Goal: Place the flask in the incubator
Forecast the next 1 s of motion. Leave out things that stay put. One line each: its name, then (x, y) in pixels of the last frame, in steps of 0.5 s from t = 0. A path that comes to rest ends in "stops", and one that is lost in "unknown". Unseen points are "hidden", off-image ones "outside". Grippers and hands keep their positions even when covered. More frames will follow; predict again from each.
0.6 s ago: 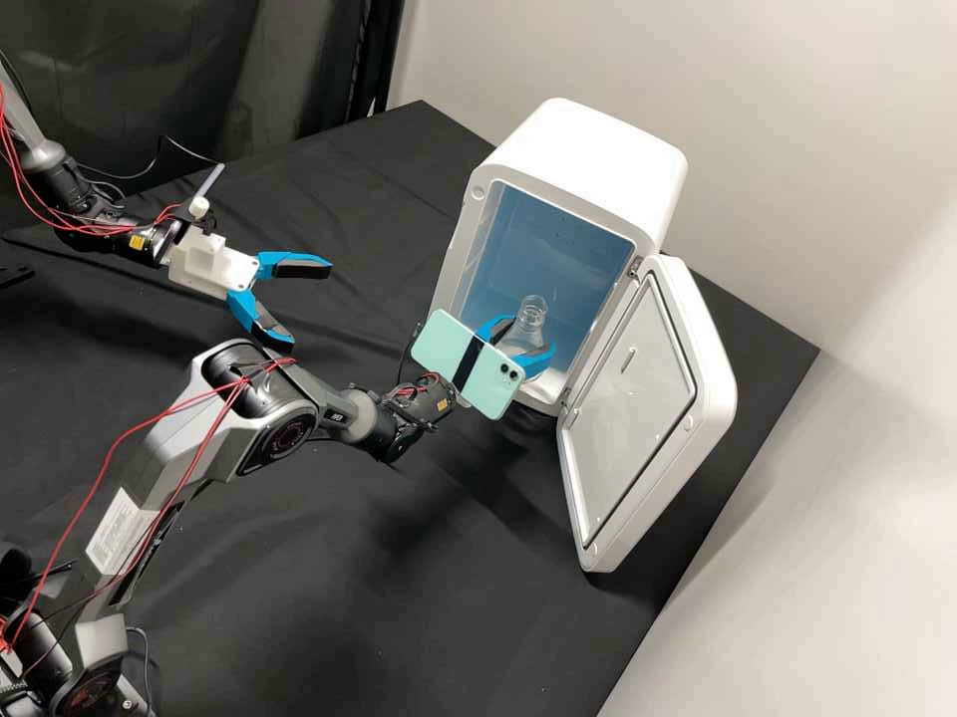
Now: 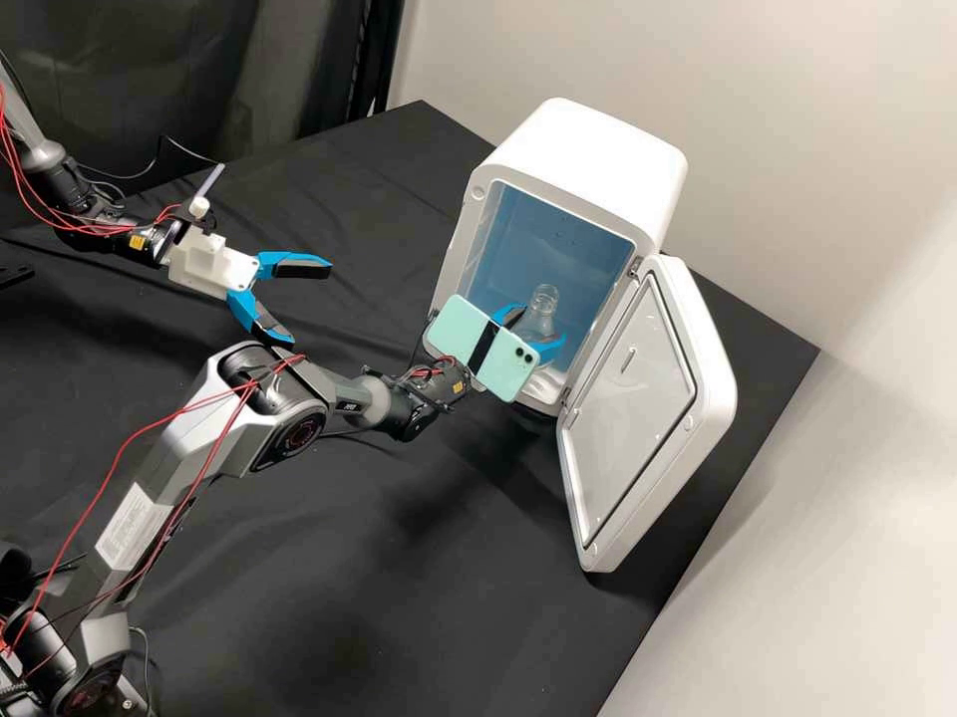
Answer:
clear glass flask: (535, 326) (549, 305) (543, 290)
robot's right gripper: (547, 350) (562, 333) (553, 318)

